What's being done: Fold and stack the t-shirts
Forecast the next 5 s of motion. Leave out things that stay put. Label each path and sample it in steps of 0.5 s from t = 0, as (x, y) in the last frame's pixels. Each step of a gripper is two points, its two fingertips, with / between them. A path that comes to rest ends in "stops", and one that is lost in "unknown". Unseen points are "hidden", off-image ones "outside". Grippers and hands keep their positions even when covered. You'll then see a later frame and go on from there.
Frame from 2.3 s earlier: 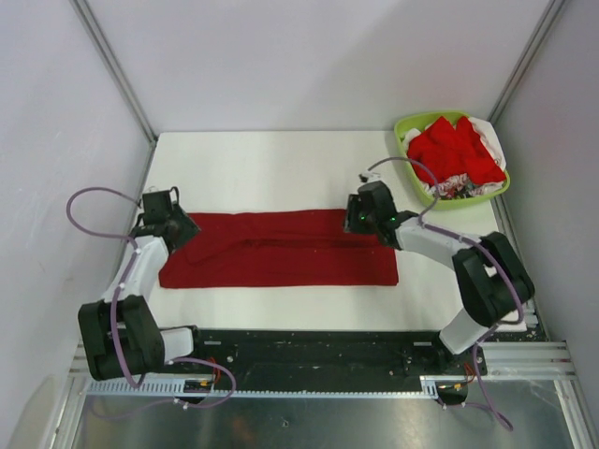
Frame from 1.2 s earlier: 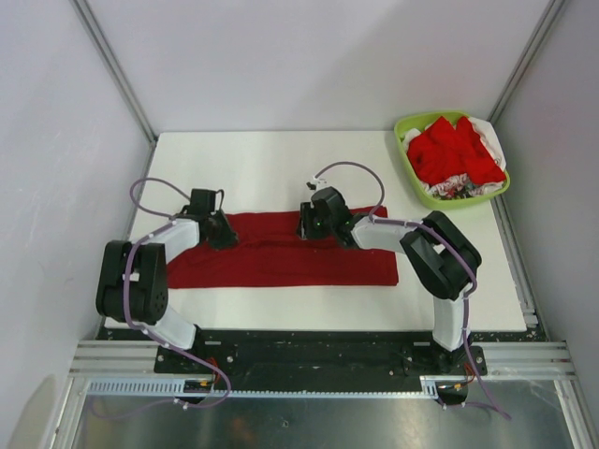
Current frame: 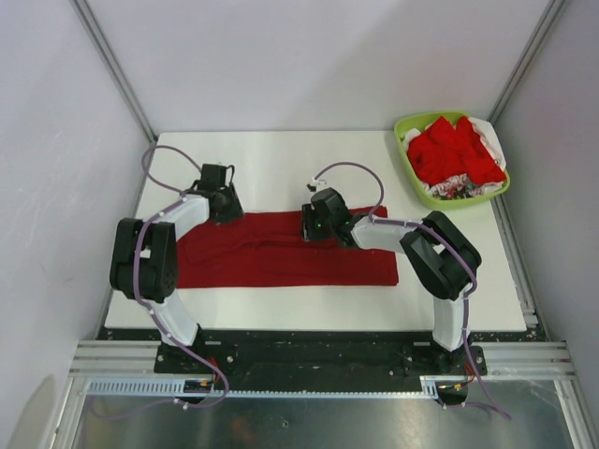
robot's left gripper: (232, 219)/(242, 216) (235, 221)/(242, 219) (237, 223)/(238, 223) (235, 222)/(235, 222) (229, 230)/(241, 226) (232, 228)/(242, 225) (236, 226)/(237, 225) (237, 227)/(237, 227) (243, 252)/(243, 252) (243, 263)/(248, 260) (232, 257)/(243, 250)
robot's right gripper: (301, 233)/(308, 232) (301, 233)/(308, 232) (301, 234)/(309, 233) (302, 234)/(309, 233) (303, 234)/(310, 233) (304, 235)/(311, 234) (304, 236)/(311, 235) (304, 236)/(311, 235) (304, 236)/(311, 235) (303, 236)/(310, 235) (293, 243)/(300, 242)

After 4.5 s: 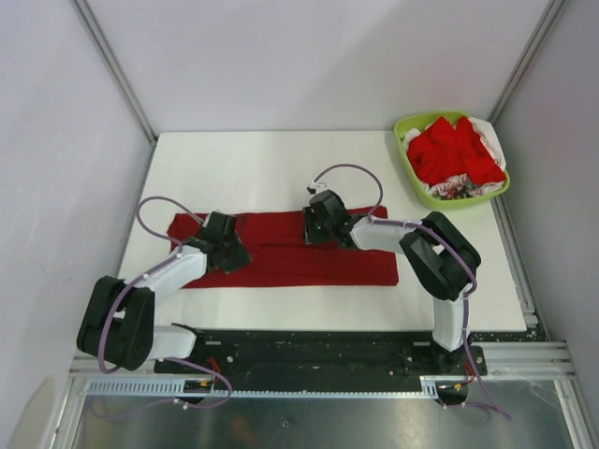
robot's left gripper: (242, 265)/(249, 260) (231, 257)/(241, 250) (212, 262)/(218, 257) (186, 274)/(195, 264) (189, 272)/(195, 266) (192, 271)/(197, 265) (195, 265)/(195, 265) (194, 272)/(194, 272) (192, 273)/(192, 273) (186, 282)/(197, 269) (190, 257)/(203, 240)
robot's right gripper: (303, 236)/(310, 235) (291, 244)/(298, 243) (276, 252)/(283, 250) (260, 264)/(268, 261) (251, 267)/(260, 265) (251, 269)/(258, 267) (253, 266)/(253, 266) (254, 271)/(254, 271) (256, 273)/(256, 273) (254, 273)/(257, 272) (264, 254)/(279, 250)

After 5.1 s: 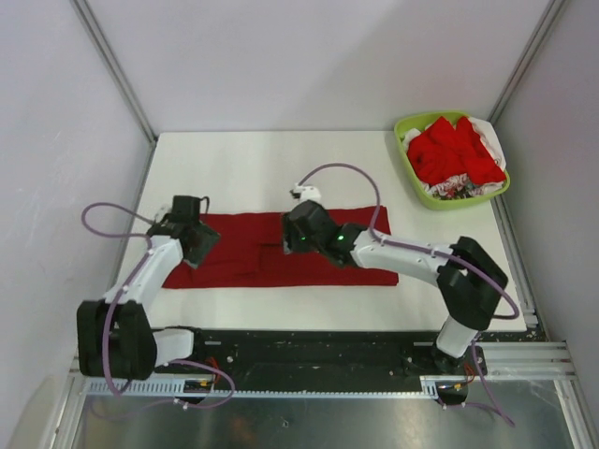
dark red t-shirt: (282, 249) (282, 249) (281, 249) (281, 247) (283, 243) (285, 239) (285, 239) (285, 239) (285, 239) (286, 232) (288, 222)
robot's left gripper: (202, 259)/(214, 243) (214, 266)/(221, 244) (212, 260)/(220, 240) (211, 258)/(221, 238) (214, 232)/(229, 218) (229, 200)/(246, 190) (194, 227)/(210, 207) (194, 255)/(206, 233) (199, 255)/(208, 235) (199, 231)/(208, 220) (216, 182)/(227, 176)
robot's right gripper: (283, 241)/(298, 238) (340, 240)/(355, 241) (356, 231)/(371, 233) (363, 235)/(374, 237) (355, 254)/(369, 256) (362, 232)/(379, 236) (363, 241)/(379, 243) stops

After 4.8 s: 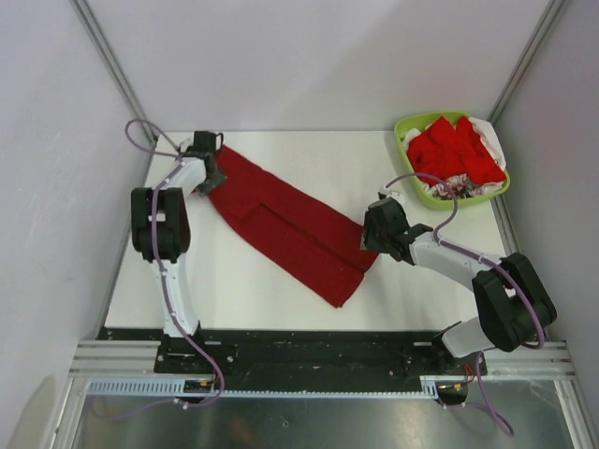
dark red t-shirt: (287, 224) (288, 217) (288, 217) (288, 217) (282, 221) (275, 231) (276, 238) stops
robot's left gripper: (207, 193)/(218, 186) (221, 178)/(234, 171) (205, 201)/(222, 189) (241, 249)/(256, 237) (242, 256)/(258, 244) (237, 251)/(251, 240) (243, 273)/(259, 264) (248, 310)/(262, 303) (249, 327)/(263, 320) (255, 336)/(267, 330) (263, 335)/(268, 332)
robot's right gripper: (364, 242)/(379, 244) (367, 242)/(382, 244) (373, 236)/(387, 238) (373, 237)/(376, 237) (363, 256)/(363, 256) (330, 300)/(330, 300) (332, 292)/(345, 292) (336, 306)/(349, 305) (333, 311)/(343, 310) (332, 313)/(342, 312) (331, 314)/(339, 313)

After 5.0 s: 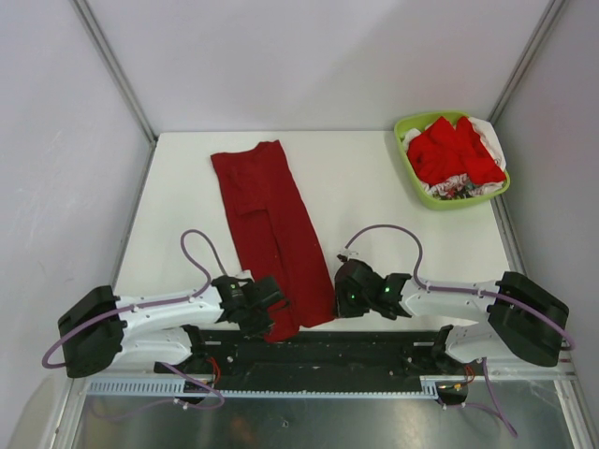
dark red t-shirt: (276, 239) (275, 236) (273, 233) (270, 225) (268, 218) (267, 212) (267, 207) stops
robot's left gripper: (264, 334)/(267, 332) (269, 329)/(269, 329) (270, 312)/(270, 312) (268, 296)/(268, 296) (262, 273)/(262, 273) (256, 252)/(256, 252) (249, 232)/(249, 232) (243, 224)/(243, 224) (241, 219)/(241, 219) (226, 216)/(241, 201) (247, 217)/(247, 217)
robot's right gripper: (333, 314)/(337, 313) (335, 311)/(335, 311) (326, 295)/(326, 295) (318, 277)/(318, 277) (310, 257)/(310, 257) (299, 230)/(299, 230) (298, 212)/(298, 212) (294, 202)/(294, 202) (293, 196)/(293, 196) (290, 187)/(304, 189) (283, 201)/(291, 200)

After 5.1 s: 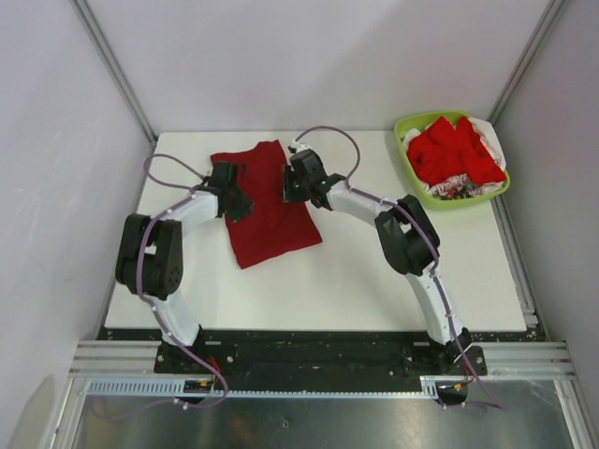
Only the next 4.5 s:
dark red t-shirt: (267, 203) (267, 203) (267, 203) (266, 203) (265, 203) (264, 202) (264, 202) (266, 204) (271, 208) (275, 213)
robot's left gripper: (250, 213)/(250, 213) (251, 204)/(251, 204) (252, 194)/(252, 194) (281, 205)/(281, 205) (280, 199)/(283, 197) (244, 242)/(249, 237) (236, 263)/(239, 259) (241, 266)/(245, 261) (249, 264)/(249, 264) (240, 278)/(240, 278)
robot's right gripper: (282, 196)/(289, 195) (294, 189)/(303, 190) (304, 194)/(315, 194) (314, 215)/(326, 215) (316, 232)/(328, 232) (318, 237)/(329, 237) (318, 239)/(325, 239) (319, 239)/(322, 239) (323, 239)/(323, 239) (325, 270)/(325, 270)

